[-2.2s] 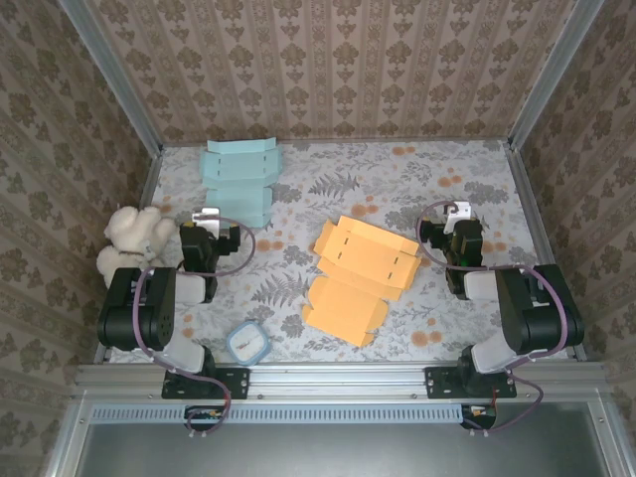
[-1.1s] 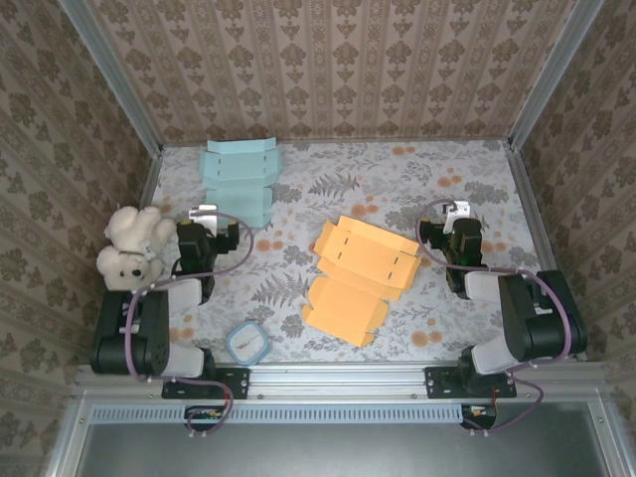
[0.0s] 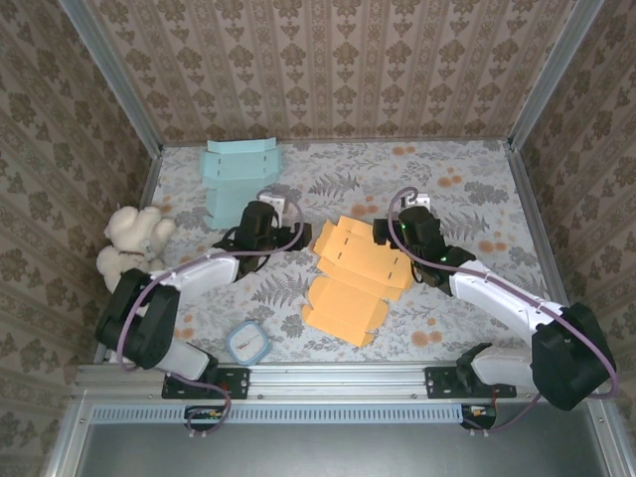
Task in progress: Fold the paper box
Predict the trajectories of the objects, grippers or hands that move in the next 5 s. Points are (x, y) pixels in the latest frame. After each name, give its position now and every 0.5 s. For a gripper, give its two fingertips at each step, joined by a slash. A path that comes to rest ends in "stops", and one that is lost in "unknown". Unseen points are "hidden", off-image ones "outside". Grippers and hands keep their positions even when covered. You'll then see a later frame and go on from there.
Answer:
orange paper box: (359, 276) (356, 273) (354, 270) (349, 263) (342, 255) (344, 257) (345, 259) (346, 259) (346, 261) (348, 259) (354, 254)
robot's left gripper: (277, 225)/(305, 228) (316, 231)/(336, 237) (324, 238)/(324, 238) (304, 227)/(304, 227) (295, 228)/(296, 228) (298, 228)/(298, 229) (300, 230)/(300, 230) (301, 230)/(301, 230) (302, 231)/(302, 231) (295, 227)/(301, 230) (318, 218)/(324, 221)
robot's right gripper: (383, 221)/(419, 222) (370, 210)/(407, 208) (361, 214)/(397, 208) (341, 189)/(369, 167) (383, 212)/(388, 191) (372, 217)/(372, 204) (372, 220)/(372, 209) (372, 220)/(372, 212) (373, 222)/(373, 215) (374, 216)/(374, 215) (381, 212)/(381, 211)

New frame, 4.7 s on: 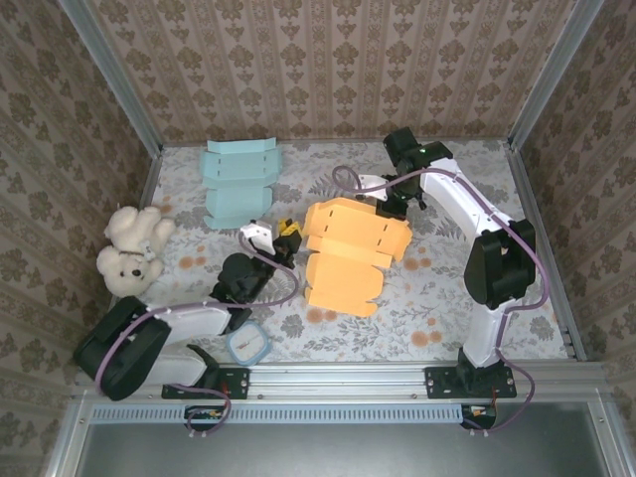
orange paper box: (352, 253) (356, 254) (357, 257) (356, 255) (355, 254) (353, 252) (353, 247) (358, 244) stops
robot's left gripper: (290, 221)/(297, 223) (324, 212)/(328, 213) (314, 214)/(316, 214) (332, 210)/(334, 210) (336, 208)/(339, 209) (313, 223)/(316, 222) (314, 225)/(317, 224) (319, 231)/(322, 230) (327, 226)/(330, 226) (349, 227)/(351, 227) (330, 225)/(334, 226)

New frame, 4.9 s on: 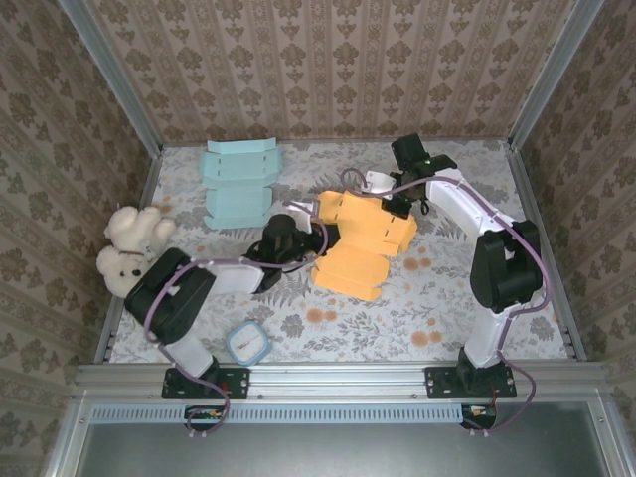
orange paper box: (361, 241) (355, 245) (357, 256) (352, 248) (345, 243) (346, 243) (347, 243) (351, 243) (354, 244) stops
robot's left gripper: (336, 226)/(340, 227) (290, 227)/(296, 228) (288, 235)/(293, 237) (288, 234)/(293, 236) (281, 232)/(287, 234) (278, 231)/(284, 233) (289, 232)/(294, 235) (298, 229)/(303, 232) (309, 230)/(313, 233) (320, 231)/(324, 234) (320, 226)/(326, 229)
robot's right gripper: (385, 205)/(386, 204) (373, 206)/(373, 205) (364, 212)/(364, 212) (360, 208)/(360, 208) (353, 211)/(353, 211) (355, 211)/(355, 210) (355, 211)/(355, 210) (356, 210)/(356, 210) stops

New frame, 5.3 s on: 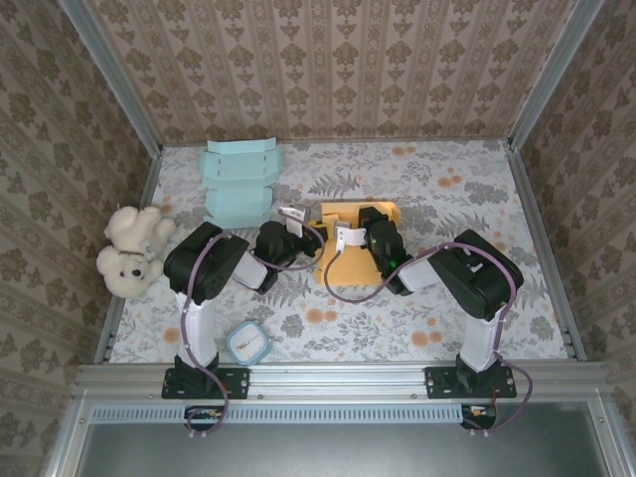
orange paper box: (358, 241) (356, 238) (355, 237) (354, 237) (353, 238) (348, 241) (347, 244) (345, 247) (341, 256) (338, 267) (335, 273)
robot's left gripper: (321, 224)/(328, 226) (322, 216)/(329, 219) (323, 213)/(327, 214) (322, 214)/(322, 214) (319, 216)/(329, 218) (313, 215)/(323, 217) (314, 217)/(316, 217) (316, 219)/(318, 220) (323, 226)/(324, 227) (323, 227)/(324, 228) (327, 235)/(328, 236)
robot's right gripper: (361, 209)/(361, 209) (362, 209)/(362, 208) (362, 208)/(362, 208) (361, 208)/(362, 207) (361, 208)/(361, 207) (355, 211)/(355, 211) (354, 214)/(354, 214) (356, 216)/(356, 216) (347, 235)/(349, 223) (347, 242)/(352, 225) (352, 226)/(367, 216)

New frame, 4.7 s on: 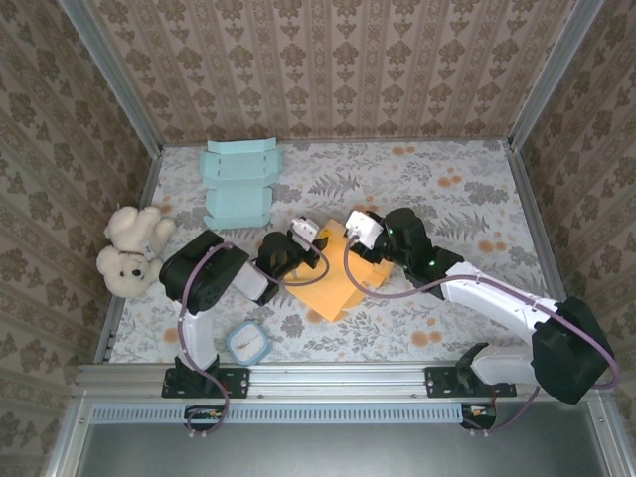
orange paper box: (338, 269) (334, 275) (332, 272) (332, 267) (332, 268) (346, 279) (345, 282) (338, 279) (335, 277) (338, 278) (342, 280)
robot's left gripper: (325, 231)/(327, 232) (328, 236)/(330, 237) (327, 234)/(328, 235) (325, 229)/(326, 230) (327, 230)/(329, 231) (341, 240)/(342, 241) (343, 242)/(344, 243) (338, 238)/(340, 239) (339, 239)/(340, 240) (340, 239)/(341, 240) (344, 242)/(345, 243)
robot's right gripper: (349, 237)/(358, 220) (351, 231)/(366, 224) (346, 234)/(358, 230) (342, 231)/(351, 228) (343, 231)/(354, 228) (365, 226)/(375, 225) (359, 245)/(363, 245) (350, 242)/(352, 242) (347, 244)/(349, 243) (350, 243)/(354, 242) (362, 233)/(370, 231)

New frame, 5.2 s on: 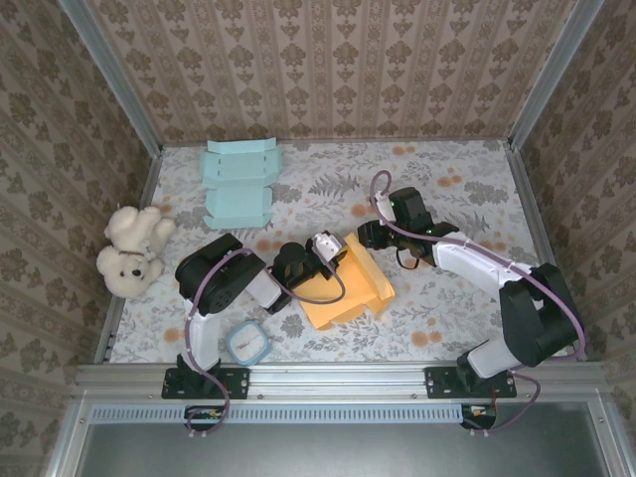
robot's right gripper: (359, 233)/(368, 231) (351, 237)/(360, 235) (347, 238)/(361, 235) (348, 240)/(361, 237) (344, 238)/(358, 236) (348, 239)/(362, 236) (345, 239)/(359, 237) (341, 237)/(354, 235) (346, 231)/(361, 230) (346, 232)/(360, 231) (350, 230)/(366, 228)

